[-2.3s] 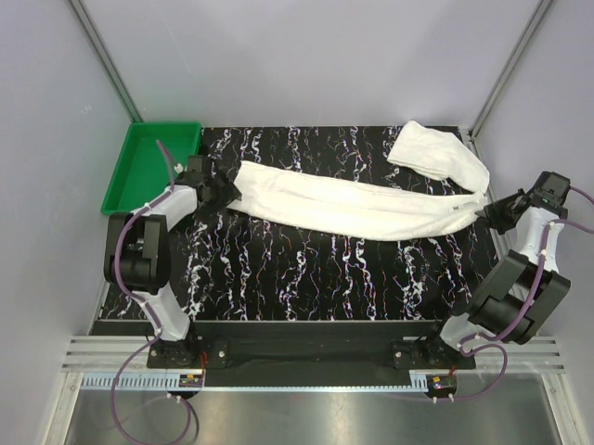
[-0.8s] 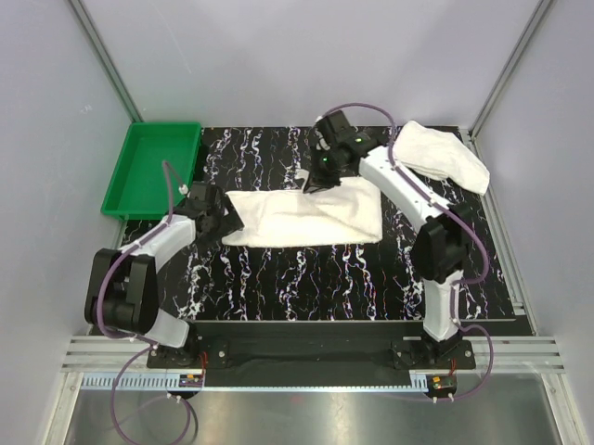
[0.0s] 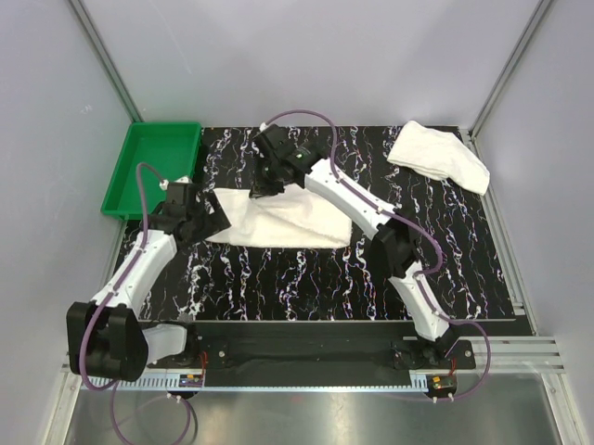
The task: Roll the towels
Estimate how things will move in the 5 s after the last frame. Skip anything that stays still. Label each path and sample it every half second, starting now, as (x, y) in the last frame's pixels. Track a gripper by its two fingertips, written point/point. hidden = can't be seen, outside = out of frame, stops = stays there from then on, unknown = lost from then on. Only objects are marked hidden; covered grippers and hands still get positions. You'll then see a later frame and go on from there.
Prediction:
white towel: (281, 220) (265, 222) (260, 222) (254, 223) (251, 223) (255, 225) (295, 232) (309, 235) (311, 235) (309, 232) (306, 229)
robot's left gripper: (200, 239)/(228, 225) (181, 241)/(209, 225) (169, 246)/(197, 229) (174, 246)/(201, 230) (174, 247)/(202, 230) (175, 248)/(203, 232) (205, 253)/(233, 240) (241, 246)/(265, 238) (257, 246)/(271, 242) (267, 239)/(267, 239) (267, 217)/(267, 217)
robot's right gripper: (252, 196)/(252, 196) (211, 200)/(211, 200) (195, 225)/(220, 226) (280, 180)/(306, 188) (301, 245)/(322, 253) (304, 253)/(306, 254) (362, 240)/(391, 252) (372, 242)/(402, 254) stops

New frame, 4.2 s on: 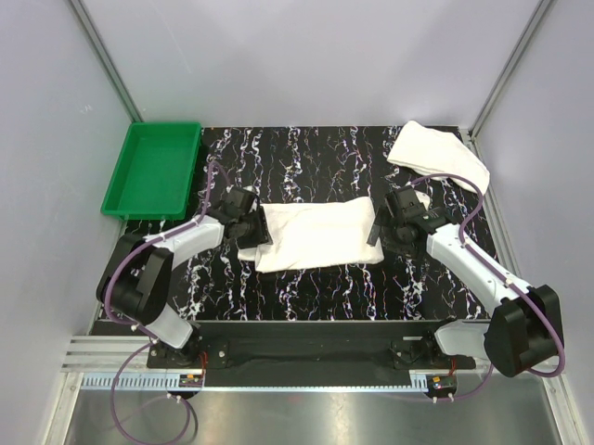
white towel: (312, 235) (308, 231) (305, 227) (291, 224) (287, 224) (287, 224) (287, 224) (287, 224) (290, 225) (308, 234) (306, 236)
robot's left gripper: (260, 245)/(271, 242) (268, 234)/(268, 234) (265, 215)/(265, 215) (244, 203)/(245, 203) (217, 215)/(246, 208) (261, 223)/(292, 228) (330, 236)/(360, 249) (337, 243)/(363, 256) (344, 251)/(346, 251) (362, 253)/(364, 253) (345, 259)/(346, 258)
robot's right gripper: (372, 243)/(402, 255) (372, 247)/(403, 257) (373, 246)/(403, 257) (372, 246)/(403, 257) (361, 247)/(390, 256) (354, 237)/(380, 249) (399, 211)/(427, 230) (401, 216)/(429, 234) (399, 220)/(429, 237) (398, 204)/(428, 219) (366, 210)/(391, 222)

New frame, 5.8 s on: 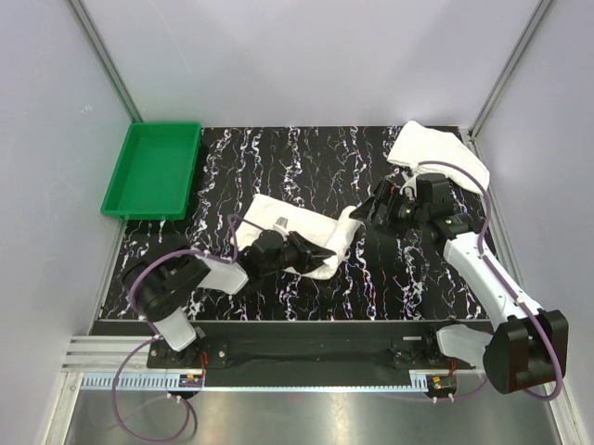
white towel: (296, 236) (292, 237) (288, 239) (288, 240) (288, 241) (288, 241) (289, 242) (289, 242) (289, 242) (301, 247) (322, 258)
robot's left gripper: (334, 255)/(334, 253) (322, 254)/(322, 252) (317, 262)/(317, 260) (314, 271)/(315, 269) (316, 271)/(317, 270) (306, 280)/(310, 276) (287, 262)/(316, 262) (313, 269)/(339, 290) (307, 275)/(330, 293) (319, 283)/(320, 283) (347, 299)/(348, 300)
robot's right gripper: (351, 215)/(371, 227) (344, 227)/(353, 233) (328, 236)/(336, 241) (316, 232)/(323, 236) (315, 242)/(321, 245) (316, 242)/(322, 245) (316, 242)/(322, 245) (316, 243)/(322, 246) (316, 243)/(322, 246) (321, 244)/(328, 246) (366, 195)/(391, 202)

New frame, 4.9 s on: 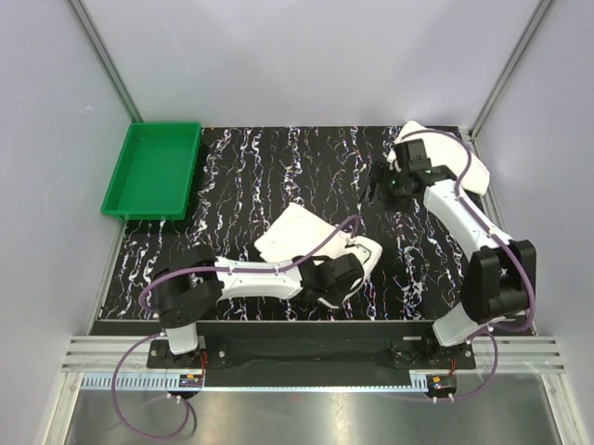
white towel: (317, 253) (330, 264) (330, 265) (325, 266) (322, 266) (319, 266) (317, 265) (315, 264) stops
robot's left gripper: (340, 296)/(341, 296) (353, 297)/(353, 297) (347, 286)/(347, 285) (338, 288)/(338, 288) (333, 289)/(334, 288) (328, 286)/(328, 285) (324, 288)/(326, 285) (303, 282)/(324, 270) (307, 257)/(339, 266) (307, 267)/(336, 285) (317, 281)/(341, 304)
robot's right gripper: (359, 201)/(382, 208) (375, 200)/(401, 209) (356, 237)/(374, 248) (351, 243)/(364, 254) (337, 249)/(344, 256) (330, 260)/(333, 262) (324, 263)/(326, 264) (321, 262)/(323, 263) stops

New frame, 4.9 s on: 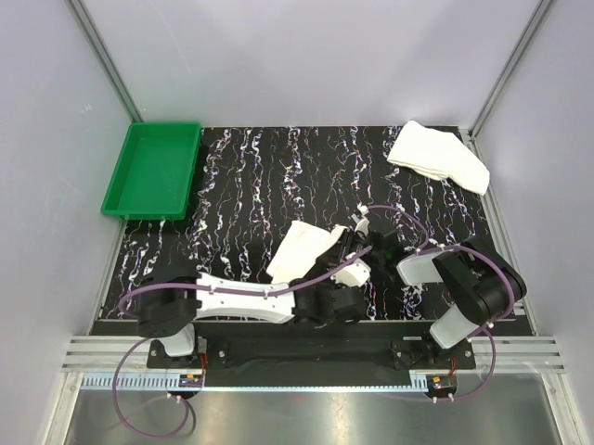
white towel: (311, 263) (311, 263) (312, 262) (316, 264) (319, 266) (311, 264) (309, 265) (306, 265) (300, 268) (296, 270) (294, 270)
robot's left gripper: (314, 280)/(339, 303) (315, 283)/(337, 305) (321, 289)/(327, 295) (324, 292)/(332, 298) (322, 289)/(329, 291) (313, 286)/(317, 284) (308, 290)/(310, 286) (307, 293)/(308, 288) (304, 299)/(310, 285) (284, 292)/(301, 282) (256, 288)/(283, 282)
robot's right gripper: (318, 261)/(320, 263) (317, 261)/(319, 263) (320, 259)/(323, 261) (359, 213)/(384, 223) (360, 223)/(385, 234) (339, 239)/(357, 250) (328, 244)/(334, 250) (309, 252)/(312, 254) (287, 258)/(289, 259) (281, 260)/(283, 262) (277, 262)/(279, 263)

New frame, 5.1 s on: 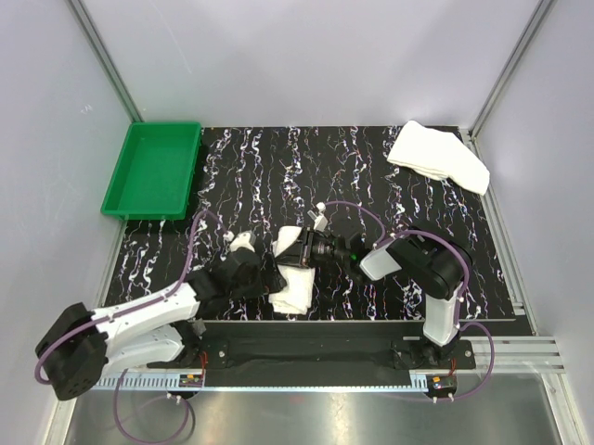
white towel: (293, 270) (293, 268) (295, 265) (292, 262) (269, 250) (234, 203) (171, 143) (159, 131) (159, 123) (163, 135) (163, 135)
green plastic tray: (153, 170) (153, 170) (153, 170) (153, 170) (153, 170) (153, 170) (153, 170) (153, 170) (153, 170) (164, 164) (165, 164)
robot's left gripper: (256, 286)/(284, 282) (260, 281)/(286, 277) (280, 277)/(293, 273) (286, 274)/(288, 274) (263, 268)/(265, 267) (224, 207)/(227, 206) (173, 155)/(175, 152) (166, 140)/(167, 138) (164, 128)/(165, 126) (175, 144)/(175, 142) (178, 150)/(175, 134)
robot's right gripper: (277, 262)/(279, 264) (276, 261)/(278, 262) (277, 258)/(278, 259) (276, 257)/(278, 259) (314, 218)/(328, 223) (341, 246)/(356, 251) (336, 266)/(349, 269) (326, 265)/(338, 267) (323, 263)/(333, 265) stops

